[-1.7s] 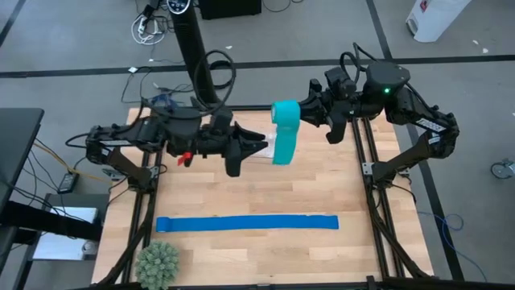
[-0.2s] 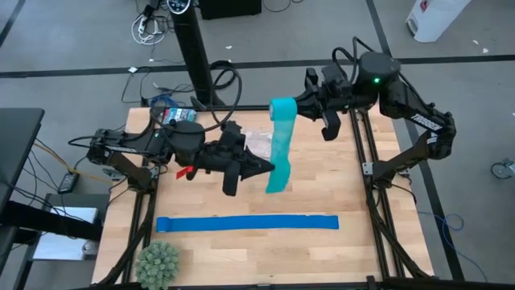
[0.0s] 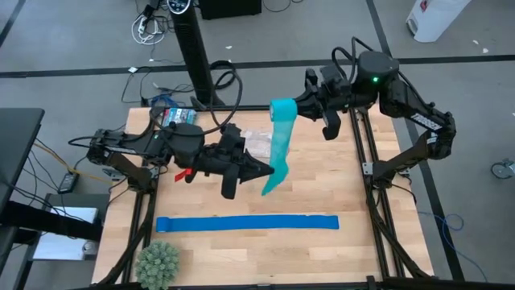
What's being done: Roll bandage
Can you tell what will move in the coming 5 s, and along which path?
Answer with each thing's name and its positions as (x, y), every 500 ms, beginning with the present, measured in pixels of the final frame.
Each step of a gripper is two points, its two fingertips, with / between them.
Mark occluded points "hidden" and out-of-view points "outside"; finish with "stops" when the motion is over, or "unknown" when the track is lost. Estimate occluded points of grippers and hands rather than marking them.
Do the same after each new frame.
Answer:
teal bandage: (281, 141) (283, 142) (287, 143) (282, 145) (272, 149) (269, 150) (269, 149) (273, 145) (273, 144) (272, 143) (277, 146)
robot's left gripper: (274, 170)/(274, 170) (274, 162)/(274, 163) (271, 152)/(271, 159) (260, 132)/(262, 140) (260, 130)/(263, 137) (262, 133)/(262, 134) (263, 136)/(263, 136) (267, 132)/(268, 132) stops
robot's right gripper: (283, 108)/(283, 108) (284, 121)/(284, 121) (286, 127)/(286, 127) (280, 134)/(280, 134) (270, 138)/(270, 138) (269, 142)/(267, 140) (298, 125)/(295, 119) (293, 134)/(291, 124) (285, 133)/(283, 114) (276, 132)/(275, 115) (275, 133)/(275, 132)

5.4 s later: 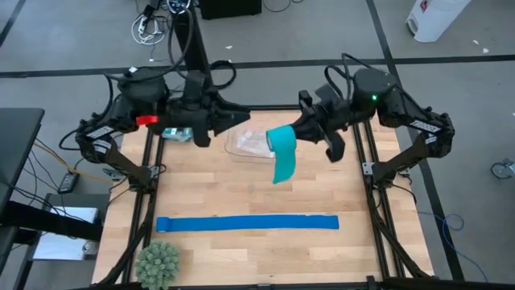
teal bandage: (282, 150) (277, 149) (271, 147) (268, 144) (272, 142) (285, 144) (290, 143) (290, 142) (289, 142) (286, 141) (282, 141)
robot's left gripper: (251, 111)/(250, 117) (261, 127)/(263, 137) (259, 126)/(263, 137) (261, 128)/(261, 129) (268, 131)/(268, 131) (285, 137)/(286, 137) (286, 135)/(286, 135) (286, 134)/(287, 134) (287, 129)/(288, 131) (267, 108)/(267, 115) (265, 125)/(267, 134)
robot's right gripper: (282, 135)/(282, 135) (279, 137)/(279, 137) (273, 136)/(273, 136) (268, 138)/(268, 138) (293, 124)/(291, 120) (301, 131)/(299, 125) (304, 134)/(301, 117) (293, 135)/(291, 118) (292, 132)/(292, 131) (296, 131)/(296, 131) (282, 136)/(282, 136)

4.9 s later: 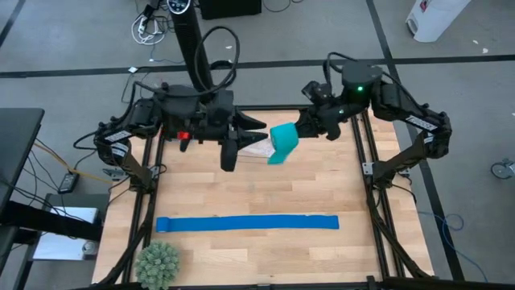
teal bandage: (283, 141) (275, 140) (275, 136) (276, 132) (277, 128) (278, 126) (279, 124) (282, 118) (279, 111) (279, 115) (278, 129)
robot's left gripper: (266, 124)/(267, 134) (265, 124)/(267, 134) (266, 125)/(266, 126) (270, 122)/(270, 123) (271, 116)/(271, 116) (270, 113)/(271, 114) (267, 109)/(268, 109) (264, 84)/(264, 85) (270, 98)/(271, 98) (270, 99)/(271, 100) (271, 120)/(271, 120)
robot's right gripper: (283, 138)/(283, 138) (274, 134)/(274, 134) (274, 132)/(272, 130) (299, 117)/(297, 113) (296, 137)/(294, 132) (283, 144)/(280, 135) (293, 154)/(293, 153) (301, 167)/(301, 167) (285, 125)/(285, 125) (294, 157)/(291, 147) (297, 132)/(295, 112)

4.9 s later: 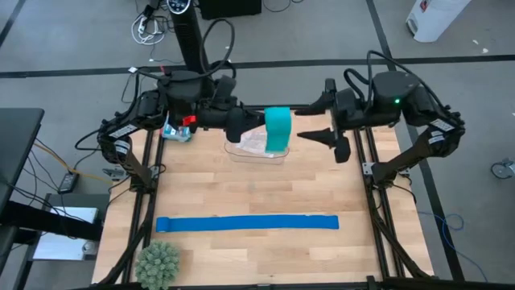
teal bandage: (278, 128) (278, 132) (279, 135) (281, 134) (285, 126) (289, 117) (289, 121) (289, 122) (289, 122) (288, 121) (292, 124)
robot's left gripper: (271, 118)/(272, 118) (272, 122)/(272, 122) (273, 123)/(273, 123) (276, 126)/(276, 126) (265, 116)/(266, 120) (268, 132)/(269, 138) (276, 128)/(278, 134) (279, 124)/(282, 131) (282, 131)/(282, 132) (277, 143)/(277, 143) (282, 137)/(282, 138)
robot's right gripper: (298, 136)/(295, 117) (293, 124)/(292, 104) (286, 126)/(285, 106) (279, 125)/(279, 123) (283, 129)/(283, 129) (289, 109)/(289, 109) (287, 110)/(287, 110) (286, 113)/(286, 113) (286, 111)/(286, 111) (286, 107)/(286, 107) (288, 115)/(288, 115)

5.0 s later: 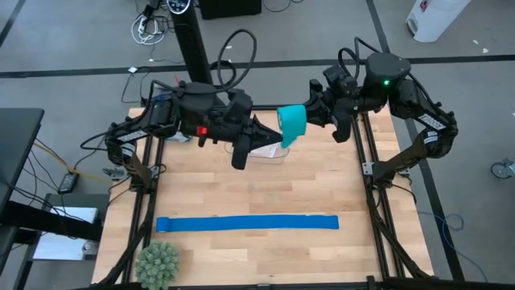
teal bandage: (292, 124) (296, 136) (296, 147) (329, 140) (315, 159) (300, 173) (294, 174) (291, 177) (291, 173) (291, 168) (290, 162)
robot's left gripper: (282, 137)/(282, 138) (278, 125)/(279, 131) (274, 123)/(276, 133) (254, 118)/(258, 125) (270, 130)/(274, 138) (279, 159)/(282, 167) (279, 162)/(281, 170) (278, 163)/(280, 171) (278, 161)/(281, 169) (282, 159)/(285, 167) (287, 160)/(288, 161)
robot's right gripper: (288, 115)/(288, 115) (292, 129)/(292, 129) (294, 142)/(294, 142) (331, 124)/(331, 124) (311, 152)/(311, 152) (296, 170)/(296, 170) (290, 172)/(290, 172) (286, 175)/(286, 175) (287, 169)/(287, 169) (287, 172)/(287, 172) (291, 169)/(288, 169)

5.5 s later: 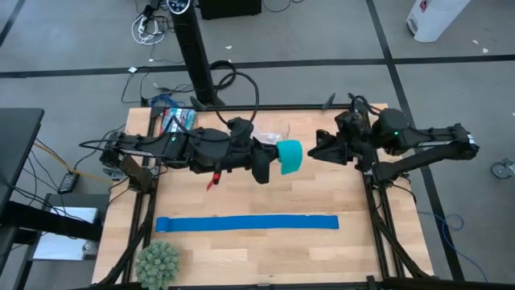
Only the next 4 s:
teal bandage: (290, 155) (291, 142) (291, 138) (292, 142) (293, 146) (294, 150) (292, 123) (295, 125) (297, 129)
robot's left gripper: (284, 149)/(284, 149) (284, 138)/(285, 138) (287, 137)/(287, 137) (286, 142)/(287, 143) (288, 147)/(288, 148) (289, 149)/(290, 149) (287, 121)/(288, 121) (290, 125)/(291, 125) (292, 127)/(292, 127)
robot's right gripper: (313, 156)/(309, 154) (309, 157)/(305, 153) (282, 156)/(282, 155) (284, 148)/(284, 148) (291, 151)/(291, 151) (316, 160)/(315, 158) (304, 148)/(304, 148) (287, 142)/(287, 142) (283, 137)/(283, 137)

